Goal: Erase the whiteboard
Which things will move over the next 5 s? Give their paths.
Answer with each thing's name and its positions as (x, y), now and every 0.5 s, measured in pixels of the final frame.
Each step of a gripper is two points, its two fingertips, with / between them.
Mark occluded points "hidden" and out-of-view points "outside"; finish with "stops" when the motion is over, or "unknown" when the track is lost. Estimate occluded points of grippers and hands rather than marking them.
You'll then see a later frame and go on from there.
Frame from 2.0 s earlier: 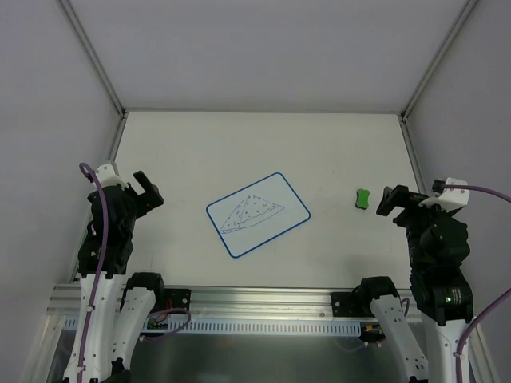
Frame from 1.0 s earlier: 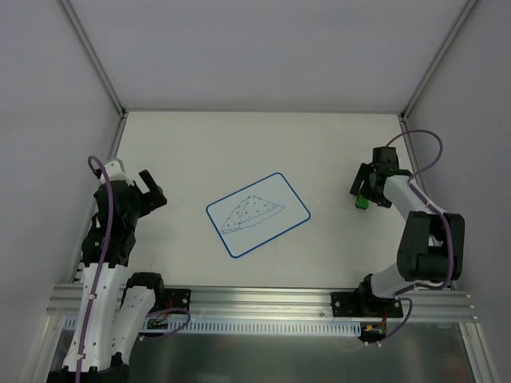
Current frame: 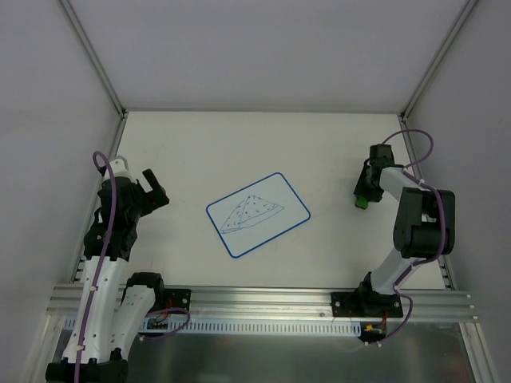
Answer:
green bone-shaped eraser: (363, 199) (322, 188) (280, 195) (277, 198) (276, 198) (240, 206) (268, 195) (276, 193) (257, 204) (277, 204) (268, 214)
robot's left gripper: (133, 201)/(162, 189) (158, 207)/(183, 196) (187, 216)/(206, 208) (200, 207)/(209, 204) (211, 202)/(211, 202) (211, 206)/(212, 206) (204, 212)/(215, 209) (209, 214)/(213, 213) stops
robot's right gripper: (359, 196)/(368, 199) (323, 186)/(331, 186) (277, 194)/(283, 192) (274, 197)/(280, 195) (273, 198)/(279, 196) (239, 207)/(246, 204) (272, 193)/(279, 192) (272, 194)/(279, 192) (265, 199)/(272, 197) (261, 208)/(268, 207) (276, 212)/(283, 211)

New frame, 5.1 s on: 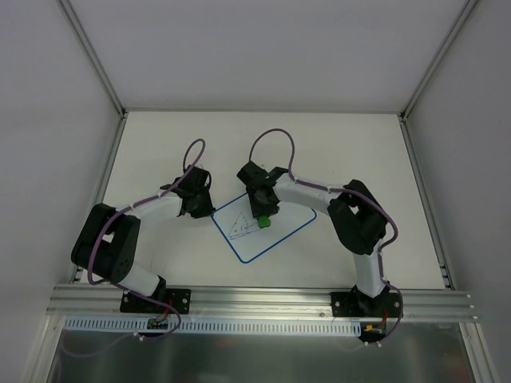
green bone-shaped eraser: (262, 217) (269, 213) (271, 208) (259, 217) (259, 217) (259, 217) (259, 217) (258, 216) (257, 215) (255, 215) (247, 214)
robot's left gripper: (212, 214)/(212, 213) (212, 214)/(212, 213) (212, 214)/(213, 213) (212, 213)/(212, 213) (197, 207)/(221, 202) (217, 204)/(243, 201) (237, 213)/(261, 212) (249, 215)/(265, 215) (253, 213)/(261, 213) (250, 214)/(261, 214) (245, 214)/(253, 214)
robot's right gripper: (259, 218)/(266, 216) (292, 204)/(299, 205) (244, 214)/(251, 212) (253, 217)/(265, 214) (271, 196)/(293, 193) (309, 205)/(319, 206) (312, 207)/(315, 207) (313, 207)/(314, 207) stops

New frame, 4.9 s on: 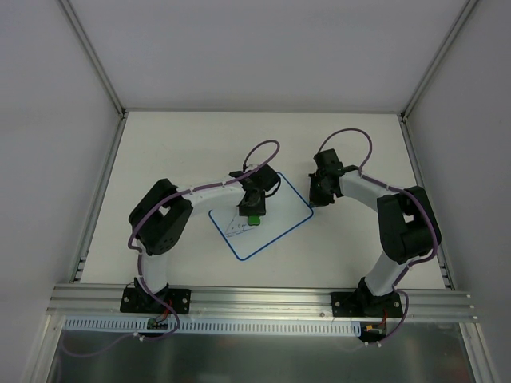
green bone-shaped eraser: (254, 215) (227, 213) (226, 216) (228, 222) (218, 226) (234, 226) (228, 228) (246, 225) (245, 226) (220, 228) (245, 243)
robot's left gripper: (249, 214)/(257, 214) (223, 214)/(231, 213) (223, 215)/(231, 215) (248, 222)/(256, 223) (209, 225)/(217, 225) (233, 225)/(241, 226) (231, 227)/(239, 227) (235, 226)/(243, 226) (241, 226)/(249, 225) (218, 228)/(226, 227) (242, 242)/(250, 243)

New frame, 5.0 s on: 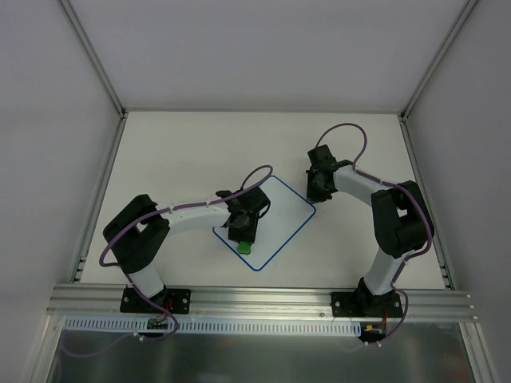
green bone-shaped eraser: (245, 243) (242, 243) (233, 239) (237, 234) (242, 241) (233, 232) (232, 229) (231, 225) (216, 206) (188, 183) (189, 182)
robot's left gripper: (243, 242)/(250, 243) (243, 239)/(251, 241) (230, 238)/(237, 240) (235, 229)/(242, 232) (243, 239)/(250, 243) (231, 228)/(237, 231) (247, 235)/(253, 240) (229, 221)/(236, 223) (213, 204)/(221, 203) (185, 183)/(192, 180) (180, 184)/(197, 177)
robot's right gripper: (311, 202)/(311, 202) (311, 201)/(311, 201) (311, 201)/(311, 201) (310, 201)/(310, 201) (310, 201)/(310, 201) (310, 201)/(310, 201) (310, 201)/(310, 201) (310, 201)/(310, 201) (310, 200)/(311, 201) (305, 181)/(331, 182) (322, 183)/(350, 185)

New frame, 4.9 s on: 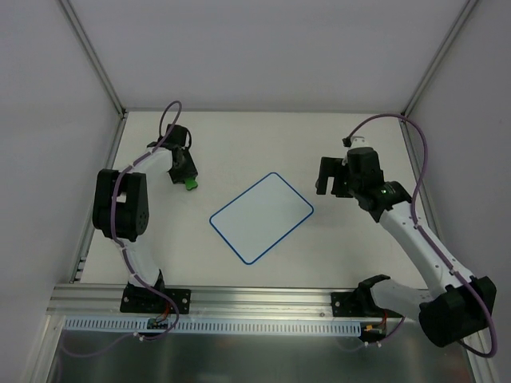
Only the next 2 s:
robot's left gripper: (184, 181)/(193, 177) (169, 173)/(195, 162) (123, 160)/(157, 154) (94, 193)/(131, 186) (101, 196)/(138, 190)
robot's right gripper: (318, 184)/(345, 185) (338, 181)/(368, 182) (379, 175)/(416, 178) (394, 186)/(433, 189) (389, 187)/(428, 189)

